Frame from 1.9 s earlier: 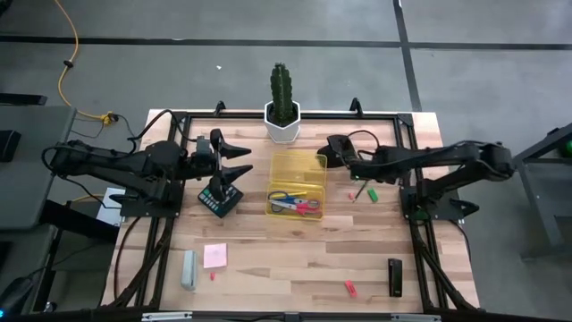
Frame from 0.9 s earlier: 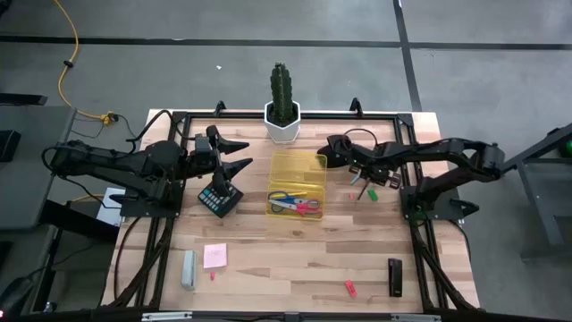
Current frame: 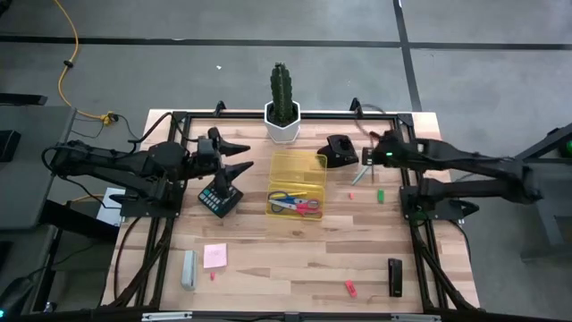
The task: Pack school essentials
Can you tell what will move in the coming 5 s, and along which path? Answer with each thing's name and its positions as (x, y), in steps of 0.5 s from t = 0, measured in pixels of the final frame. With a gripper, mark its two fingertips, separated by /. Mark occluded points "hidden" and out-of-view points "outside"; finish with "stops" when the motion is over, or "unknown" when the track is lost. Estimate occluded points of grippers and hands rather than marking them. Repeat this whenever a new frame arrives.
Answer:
dark pen with pink end: (372, 160) (348, 148) (346, 151) (311, 179) (301, 196) (297, 202) stops
robot's left gripper: (251, 148)/(253, 162) (250, 146)/(253, 159) (251, 149)/(253, 162) (251, 149)/(253, 162) (251, 149)/(253, 162) (251, 150)/(253, 163) (251, 150)/(254, 163) (251, 150)/(254, 163) (251, 150)/(254, 163) (251, 151)/(254, 163) (243, 225)/(241, 238)
robot's right gripper: (371, 155)/(371, 155) (346, 144)/(346, 144) (344, 149)/(344, 149) (305, 176)/(305, 176) (292, 198)/(292, 198) (295, 204)/(295, 202) (304, 197)/(306, 190) (321, 169)/(324, 161) stops

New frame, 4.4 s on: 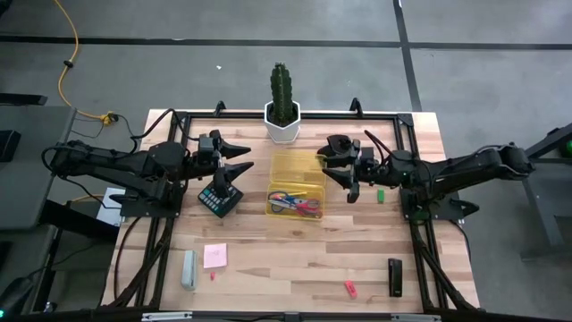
pink sticky note pad: (215, 256) (215, 256) hidden hidden hidden hidden hidden hidden (231, 232) (258, 195) (282, 161)
robot's left gripper: (251, 150)/(254, 163) (250, 207)/(249, 220) (227, 257)/(225, 271) (223, 258)/(224, 271) (218, 254)/(220, 267) (216, 253)/(218, 266) (216, 256)/(218, 263) (216, 258)/(216, 258) (228, 247)/(228, 247) (267, 185)/(267, 185) (275, 166)/(275, 166)

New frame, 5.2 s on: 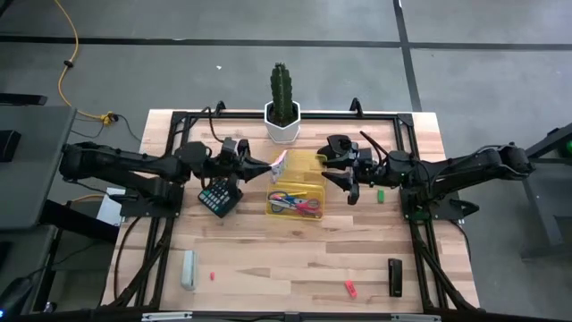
pink sticky note pad: (279, 165) (286, 174) (305, 184) (308, 195) (307, 202) stops
robot's left gripper: (271, 167)/(271, 167) (274, 173)/(274, 173) (305, 190)/(305, 190) (308, 202)/(308, 202) (308, 204)/(309, 209) (285, 171)/(285, 181) (240, 157)/(238, 168) stops
robot's right gripper: (321, 173)/(322, 164) (321, 174)/(321, 164) (321, 173)/(322, 164) (321, 173)/(322, 163) (321, 173)/(322, 163) (322, 171)/(322, 162) (322, 171)/(322, 162) (322, 171)/(322, 163) (331, 178)/(337, 177) (363, 171)/(369, 176) (362, 171)/(369, 176)

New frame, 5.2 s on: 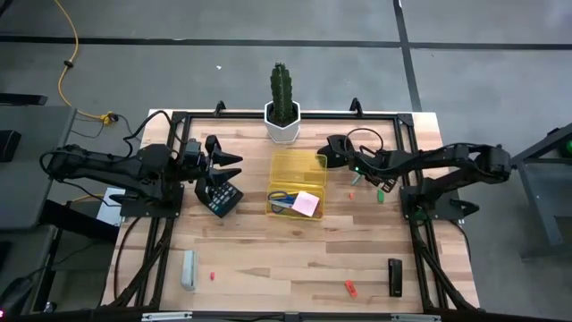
light teal pen: (360, 175) (372, 176) (351, 147) (344, 157) (340, 160) (325, 158) hidden hidden (290, 197) stops
robot's right gripper: (361, 172)/(367, 176) (371, 174)/(372, 175) (348, 145)/(348, 145) (342, 166)/(342, 166) (343, 165)/(343, 165) (314, 174)/(314, 174) (299, 195)/(299, 195) (298, 192)/(298, 192) (299, 196)/(300, 186) (328, 197)/(332, 187) (325, 181)/(325, 170)

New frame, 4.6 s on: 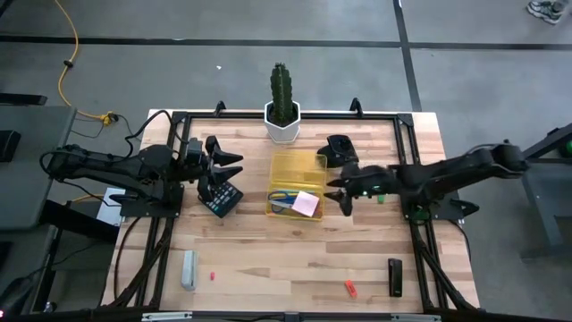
small pink eraser cap: (212, 276) (212, 276) (212, 276) (212, 276) hidden hidden hidden hidden hidden (251, 170) (256, 165)
robot's left gripper: (243, 158)/(243, 168) (243, 158)/(243, 168) (244, 159)/(243, 169) (236, 232)/(230, 242) (214, 281)/(204, 286) (218, 276)/(208, 281) (216, 276)/(209, 278) (212, 277)/(211, 278) (243, 226)/(243, 227) (251, 164)/(251, 165) (256, 165)/(256, 166)
robot's right gripper: (324, 195)/(327, 186) (325, 181)/(325, 170) stops

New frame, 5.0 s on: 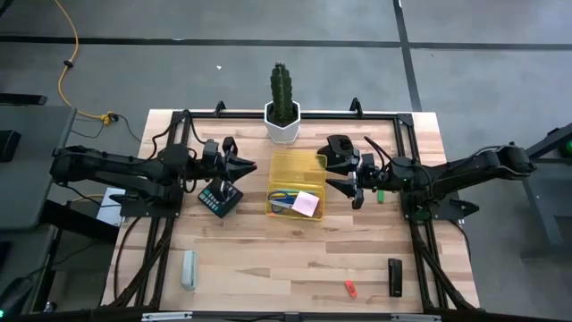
small pink eraser cap: (256, 165) (264, 166) (285, 186) (288, 189) stops
robot's left gripper: (256, 165)/(256, 166) (264, 166)/(264, 167) (286, 186)/(286, 187) (285, 186)/(286, 189) (289, 181)/(290, 191) (246, 151)/(245, 163) (243, 155)/(242, 166) stops
robot's right gripper: (325, 180)/(325, 169) (325, 180)/(325, 169) (325, 178)/(325, 168) (325, 178)/(325, 167) (325, 177)/(325, 167) (326, 175)/(326, 164) (326, 174)/(326, 164) (347, 182)/(356, 178) (352, 196)/(363, 195) (347, 198)/(356, 197) (353, 195)/(354, 195)

